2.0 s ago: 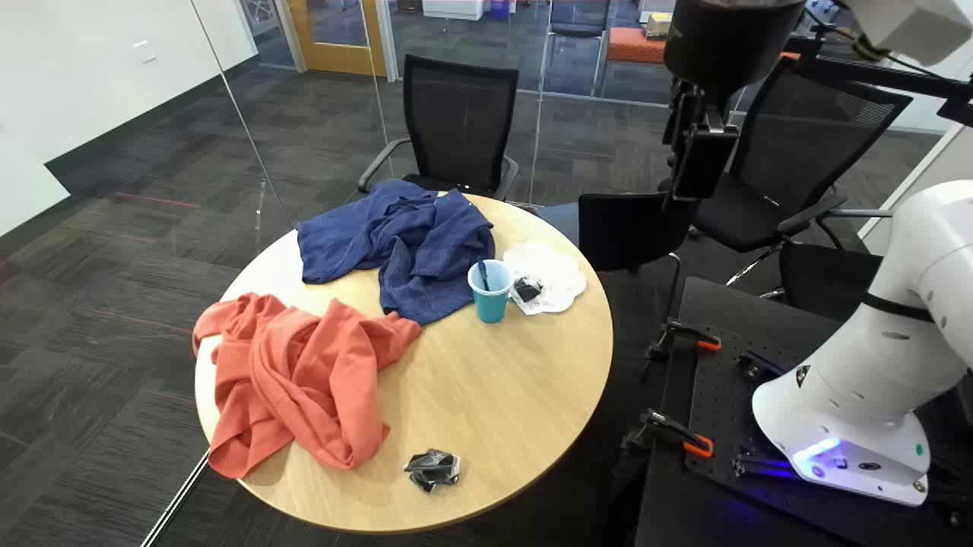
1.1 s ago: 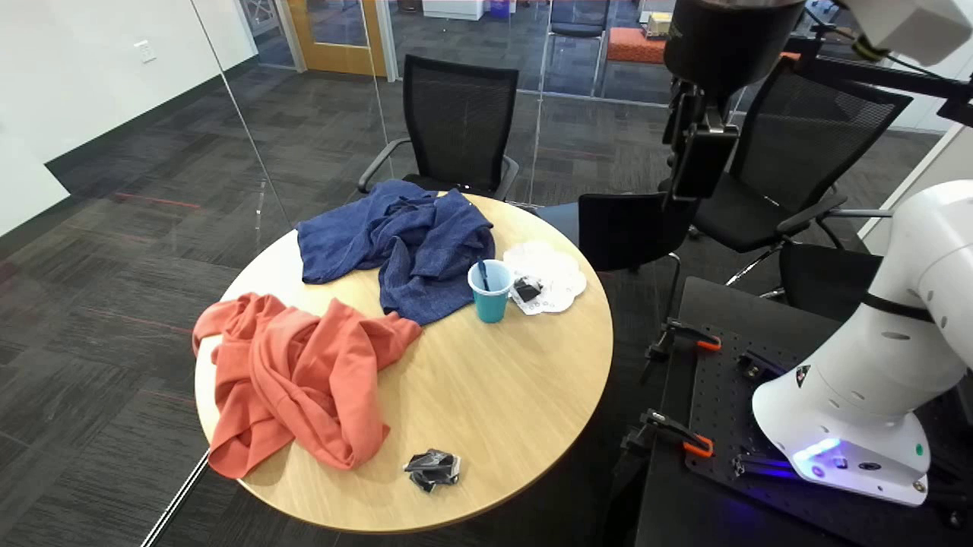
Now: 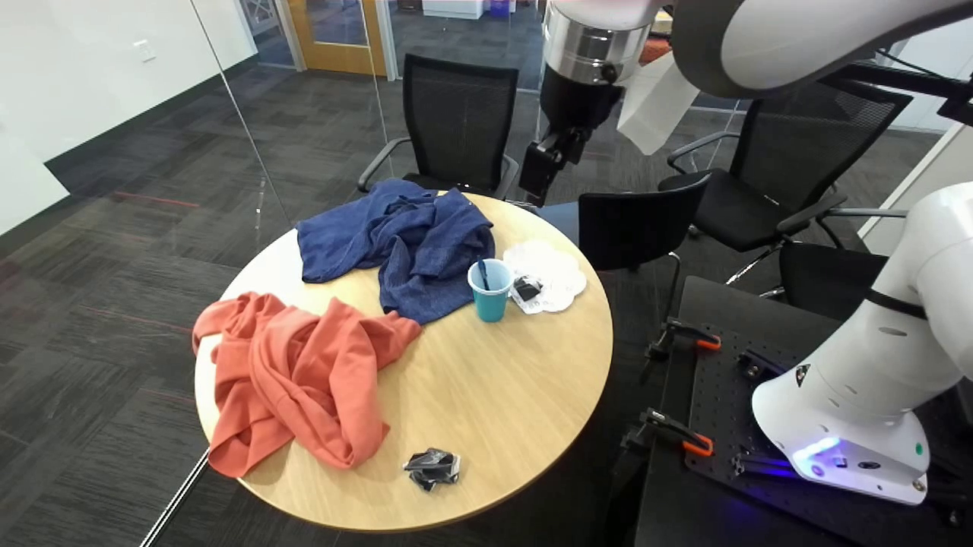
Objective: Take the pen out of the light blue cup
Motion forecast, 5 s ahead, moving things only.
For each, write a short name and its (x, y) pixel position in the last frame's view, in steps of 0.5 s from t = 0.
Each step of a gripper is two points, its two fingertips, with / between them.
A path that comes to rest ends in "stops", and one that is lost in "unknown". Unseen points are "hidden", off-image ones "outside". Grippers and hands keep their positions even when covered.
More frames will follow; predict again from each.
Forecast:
gripper: (567, 161)/(535, 201) (553, 191)/(516, 223) (554, 199)/(516, 230) (540, 211)/(504, 241) (527, 231)/(491, 256) (519, 240)/(483, 262) (512, 252)/(477, 270) (510, 258)/(475, 276) (508, 259)/(474, 277) (509, 257)/(477, 274) (504, 267)/(486, 277)

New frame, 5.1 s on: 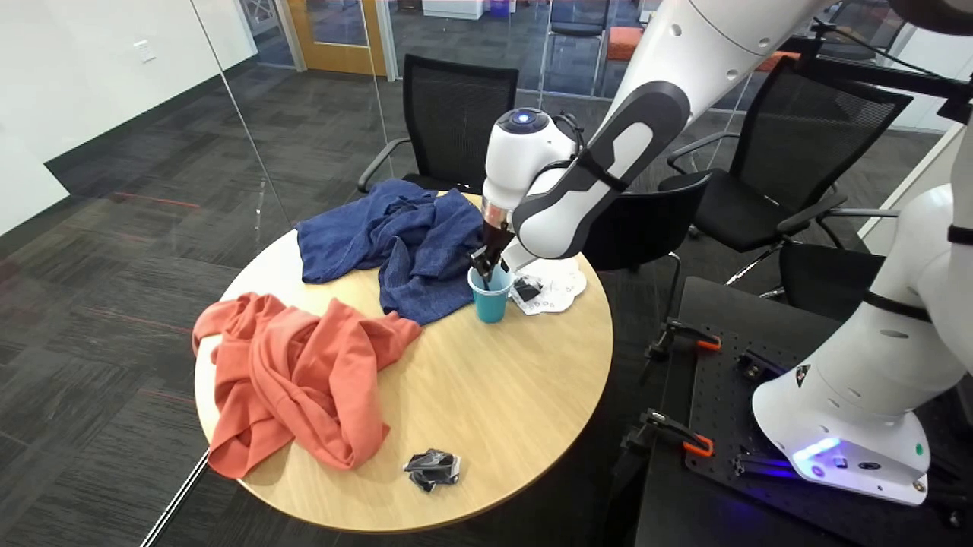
dark blue pen: (485, 283) (485, 283) (485, 283) (485, 284) (485, 283) (486, 272) (493, 252) (496, 261) (498, 270) (497, 287) (485, 310)
gripper: (503, 268)/(486, 277) (497, 269)/(484, 276) (489, 272)/(479, 277) (485, 274)/(477, 279) (482, 273)/(477, 276) (486, 261)/(481, 264) (494, 232)/(489, 235) (494, 218)/(489, 222) (494, 240)/(489, 244) (494, 272)/(490, 277) (476, 291)/(472, 297)

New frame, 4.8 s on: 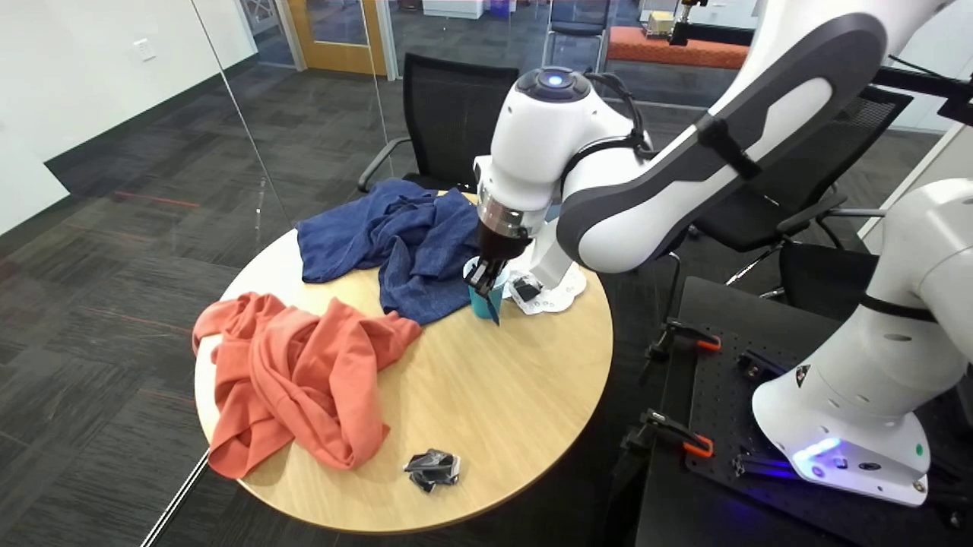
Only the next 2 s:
dark blue pen: (491, 305) (477, 317) (473, 334) (470, 352) (467, 368)
gripper: (484, 287)/(480, 292) (468, 301)/(464, 306) (463, 325)/(459, 331) (459, 346)/(456, 352) (457, 351)/(452, 363)

